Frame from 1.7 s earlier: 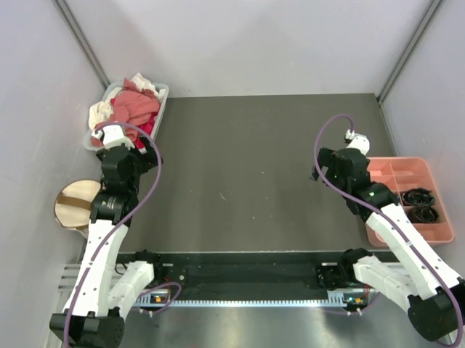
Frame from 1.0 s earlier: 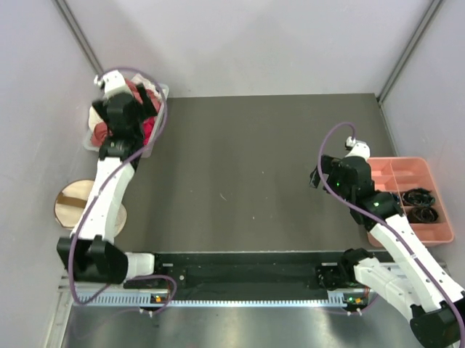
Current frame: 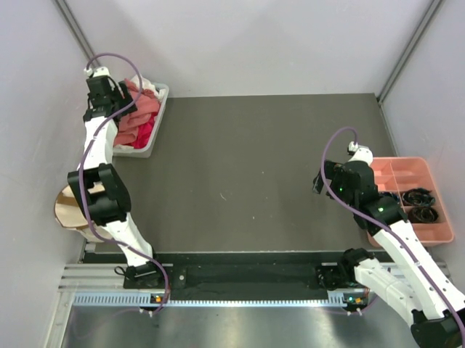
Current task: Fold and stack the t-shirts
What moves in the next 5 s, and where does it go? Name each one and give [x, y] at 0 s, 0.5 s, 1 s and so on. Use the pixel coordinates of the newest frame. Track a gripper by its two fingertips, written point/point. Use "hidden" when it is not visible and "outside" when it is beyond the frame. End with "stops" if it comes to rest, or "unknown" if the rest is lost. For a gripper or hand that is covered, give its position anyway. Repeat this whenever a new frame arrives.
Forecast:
salmon pink t-shirt: [132, 111] [132, 111] [132, 111] [148, 96] [205, 102] [243, 131] [250, 158] [257, 185] [249, 181] [241, 179] [240, 178]
robot's left gripper: [113, 113]/[131, 106] [121, 121]/[136, 115] [127, 120]/[127, 120] [156, 58]/[156, 58] [219, 43]/[219, 43] [315, 104]/[315, 104] [219, 117]/[219, 117] [197, 130]/[197, 130] [163, 119]/[163, 119] [169, 114]/[169, 114] [169, 118]/[169, 118]
robot's right gripper: [316, 180]/[342, 185] [316, 180]/[343, 186] [316, 180]/[342, 186] [315, 182]/[341, 188] [314, 182]/[340, 189] [313, 184]/[339, 190] [313, 185]/[338, 191] [311, 185]/[337, 192] [309, 187]/[334, 193] [304, 193]/[328, 199] [290, 193]/[310, 199]

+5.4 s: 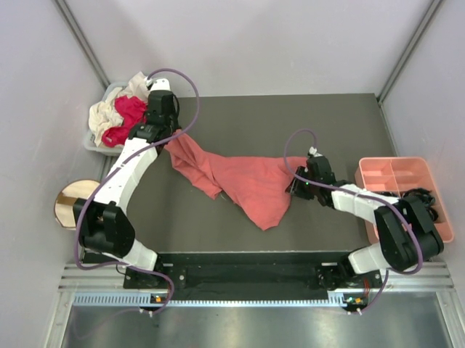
salmon pink t-shirt: [240, 178] [246, 168] [242, 150] [241, 147] [248, 156] [249, 159] [252, 173] [255, 186] stops
robot's left gripper: [168, 121]/[168, 121] [167, 121]/[167, 121] [139, 87]/[139, 87] [125, 94]/[125, 94] [114, 100]/[114, 100] [106, 108]/[106, 108] [149, 107]/[149, 107] [172, 131]/[172, 131] [179, 126]/[179, 126] [182, 128]/[182, 128] [183, 129]/[183, 129]
robot's right gripper: [287, 190]/[291, 191] [298, 167]/[298, 167] [345, 119]/[345, 119] [375, 125]/[375, 125] [390, 131]/[390, 131] [406, 141]/[406, 141] [360, 142]/[360, 142] [341, 151]/[341, 151] [339, 135]/[349, 139] [303, 148]/[331, 153] [257, 225]/[281, 212]

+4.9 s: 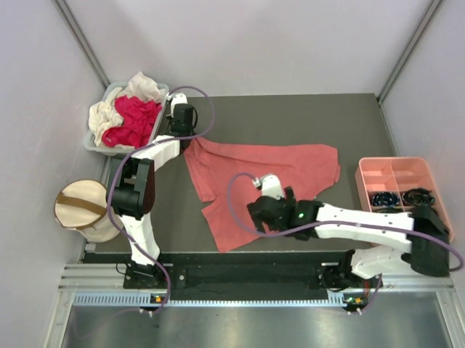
salmon pink t-shirt: [257, 187] [257, 187] [257, 187] [257, 187] [257, 187] [258, 186] [259, 184] [261, 182] [262, 179] stops
robot's left gripper: [183, 129]/[183, 129] [182, 129]/[182, 129] [182, 130]/[182, 130] [181, 130]/[181, 130] [181, 130]/[181, 130] [181, 130]/[181, 130] [180, 130]/[180, 130] [171, 136]/[192, 132] [171, 138]/[192, 134] [174, 142]/[192, 138] [177, 152]/[186, 150]
robot's right gripper: [260, 220]/[285, 209] [229, 241]/[247, 224] [216, 257]/[231, 238] [215, 261]/[228, 243] [214, 259]/[225, 245] [220, 249]/[225, 243] [235, 238]/[235, 238] [262, 223]/[262, 223] [293, 219]/[293, 219] [310, 212]/[310, 212] [308, 211]/[308, 211]

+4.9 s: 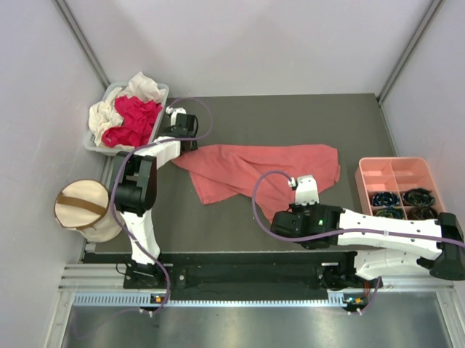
robot's left gripper: [174, 150]/[188, 147] [185, 149]/[185, 149] [204, 114]/[204, 114] [201, 138]/[201, 138] [178, 145]/[178, 145] [209, 137]/[209, 137] [183, 140]/[205, 134] [166, 150]/[184, 143] [175, 160]/[189, 154] [180, 154]/[182, 153] [181, 154]/[181, 154]
robot's right gripper: [308, 211]/[308, 211] [308, 210]/[308, 210] [303, 208]/[303, 208] [302, 206]/[302, 206] [299, 204]/[299, 204] [299, 204]/[299, 204] [296, 204]/[296, 204] [292, 205]/[292, 205] [293, 206]/[293, 206] [294, 206]/[294, 206] [307, 198]/[307, 198]

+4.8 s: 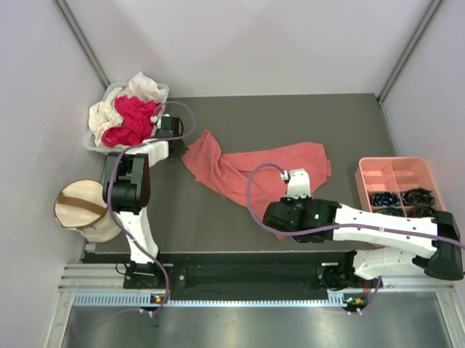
salmon pink t-shirt: [256, 178] [260, 171] [253, 156] [264, 154] [275, 153] [272, 165] [288, 156] [283, 159] [264, 165] [257, 163] [256, 164]
robot's left gripper: [182, 153]/[182, 153] [171, 130]/[171, 130] [144, 110]/[144, 110] [135, 103]/[135, 103] [91, 105]/[91, 105] [131, 106]/[131, 106] [127, 103]/[127, 103] [125, 107]/[125, 107] [135, 108]/[135, 108] [139, 109]/[139, 109] [149, 111]/[149, 111]
robot's right gripper: [298, 205]/[298, 205] [328, 176]/[328, 176] [368, 130]/[368, 130] [405, 97]/[405, 97] [454, 76]/[454, 76] [419, 61]/[419, 61] [407, 66]/[407, 66] [393, 59]/[393, 59] [361, 61]/[361, 61] [344, 60]/[344, 60] [331, 63]/[331, 63]

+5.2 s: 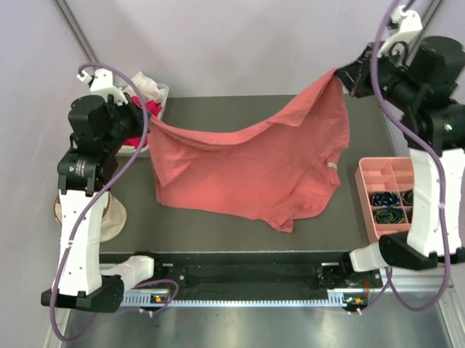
salmon pink t-shirt: [256, 165] [267, 173] [257, 157] [271, 139] [272, 160] [249, 186] [239, 193] [245, 185] [244, 183] [244, 182] [248, 178]
robot's left gripper: [148, 113]/[148, 113] [128, 112]/[128, 112] [155, 99]/[155, 99] [147, 93]/[147, 93] [77, 82]/[77, 82] [153, 83]/[153, 83] [182, 134]/[182, 134] [185, 110]/[185, 110] [177, 112]/[191, 108] [166, 113]/[186, 106] [174, 120]/[195, 112]
robot's right gripper: [336, 70]/[336, 70] [370, 86]/[370, 86] [336, 58]/[336, 58] [346, 53]/[346, 53] [454, 63]/[454, 63] [339, 41]/[339, 41] [310, 106]/[310, 106] [316, 96]/[316, 96] [317, 99]/[317, 99] [320, 100]/[320, 100] [321, 99]/[321, 99]

